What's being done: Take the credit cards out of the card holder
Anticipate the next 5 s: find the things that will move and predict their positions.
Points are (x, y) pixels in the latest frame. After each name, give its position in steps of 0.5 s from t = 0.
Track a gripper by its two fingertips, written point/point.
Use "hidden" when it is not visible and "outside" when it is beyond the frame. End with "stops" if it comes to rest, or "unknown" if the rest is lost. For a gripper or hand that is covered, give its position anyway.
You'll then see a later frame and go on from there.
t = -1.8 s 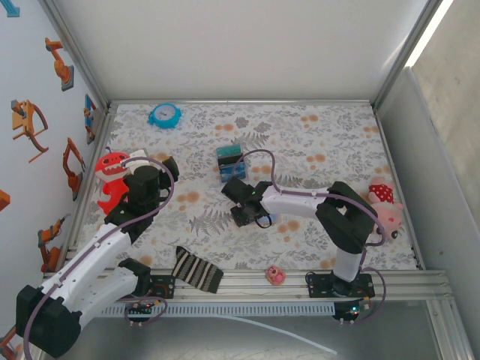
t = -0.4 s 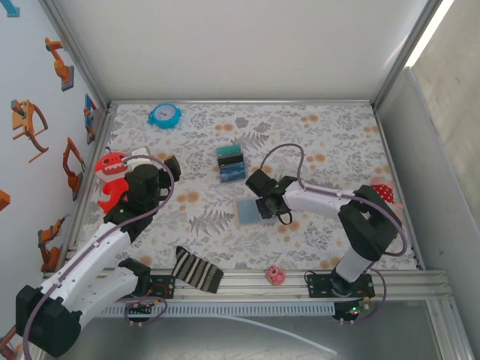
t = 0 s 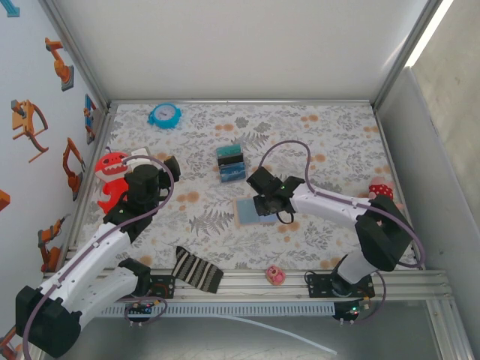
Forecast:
robot's left gripper: (140, 166)/(167, 156) (140, 166)/(167, 157) (141, 167)/(168, 158) (141, 167)/(168, 158) (141, 166)/(168, 157) (142, 164)/(170, 155) (147, 162)/(174, 155) (152, 160)/(180, 155) (162, 166)/(190, 162) (197, 187)/(223, 190) (219, 192)/(243, 199)
robot's right gripper: (261, 206)/(270, 204) (242, 215)/(251, 212) (240, 218)/(251, 214) (241, 218)/(251, 214) (247, 214)/(252, 212) (258, 207)/(265, 205) (271, 211)/(278, 209) (277, 209)/(285, 207) (277, 201)/(286, 200) (264, 204)/(268, 204) (262, 211)/(265, 211)

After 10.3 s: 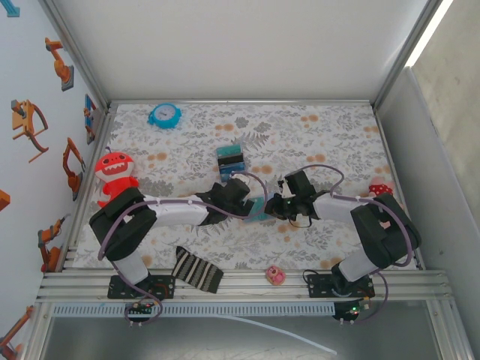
teal credit card: (257, 209) (256, 207) (256, 207) (261, 205) (267, 202) (258, 197) (254, 195) (254, 196) (252, 191) (249, 182) (246, 174)
robot's left gripper: (226, 189)/(248, 201) (226, 192)/(248, 205) (226, 192)/(248, 205) (226, 192)/(248, 205) (223, 176)/(247, 187) (234, 169)/(252, 185) (242, 175)/(251, 190) (248, 189)/(249, 194) (247, 192)/(247, 193) (233, 180)/(234, 181) (235, 173)/(235, 173)
robot's right gripper: (265, 211)/(267, 211) (262, 209)/(265, 211) (261, 209)/(261, 209) (269, 205)/(269, 205) (274, 201)/(274, 201) (263, 194)/(263, 194) (260, 194)/(260, 194) (259, 195)/(259, 195) (259, 194)/(264, 189) (255, 184)/(260, 179) (250, 178)/(253, 173)

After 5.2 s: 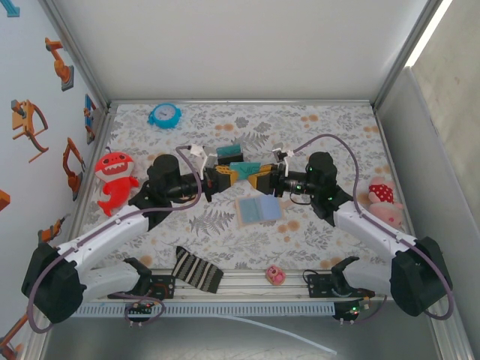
teal credit card: (245, 170) (246, 173) (246, 181) (245, 186) (241, 183) (232, 170) (215, 142) (221, 140) (229, 147) stops
robot's left gripper: (238, 174)/(238, 174) (233, 172)/(240, 183) (235, 160)/(242, 176) (244, 171)/(247, 181) (248, 184)/(248, 184) (234, 163)/(234, 164) (220, 138)/(220, 139) (226, 137)/(226, 137) (236, 146)/(236, 146) stops
robot's right gripper: (249, 177)/(251, 174) (251, 179)/(251, 179) (251, 187)/(251, 187) (250, 191)/(250, 191) (250, 193)/(252, 190) (257, 188)/(266, 181) (264, 181)/(281, 176) (268, 181)/(286, 178) stops

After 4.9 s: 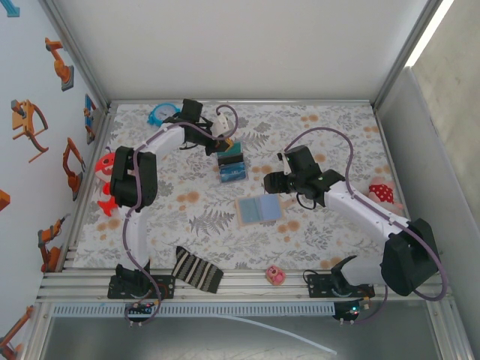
robot's left gripper: (233, 146)/(233, 146) (231, 141)/(234, 149) (233, 139)/(235, 147) (216, 122)/(229, 143) (177, 138)/(202, 144) (152, 152)/(179, 148) (149, 156)/(176, 151) (151, 157)/(178, 154) (150, 155)/(177, 152) (152, 156)/(180, 153) (159, 157)/(187, 156)
robot's right gripper: (268, 181)/(286, 179) (268, 181)/(286, 179) (268, 181)/(286, 179) (260, 194)/(274, 191) (246, 212)/(258, 208) (243, 217)/(255, 212) (243, 218)/(254, 213) (243, 217)/(250, 214) (246, 214)/(251, 212) (256, 209)/(263, 207) (270, 208)/(277, 207)

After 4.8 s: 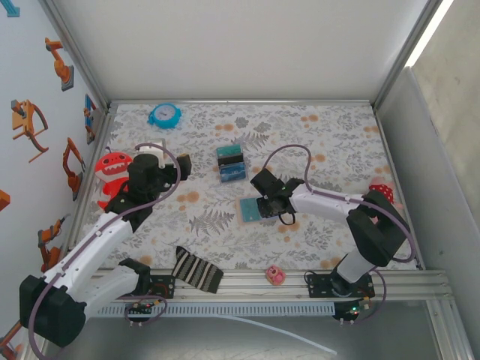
robot's left gripper: (155, 156)/(183, 154) (172, 168)/(199, 170) (200, 187)/(225, 192) (215, 194)/(238, 201) (217, 196)/(240, 204) (217, 196)/(240, 204) (216, 196)/(240, 205) (215, 196)/(238, 204) stops
robot's right gripper: (265, 209)/(272, 207) (280, 208)/(286, 208) (271, 203)/(273, 203) (260, 207)/(262, 208) (258, 212)/(260, 213) (257, 212)/(260, 213) (254, 211)/(257, 212) (253, 212)/(254, 212) (254, 210)/(254, 210) (260, 209)/(260, 209) (262, 210)/(262, 210)

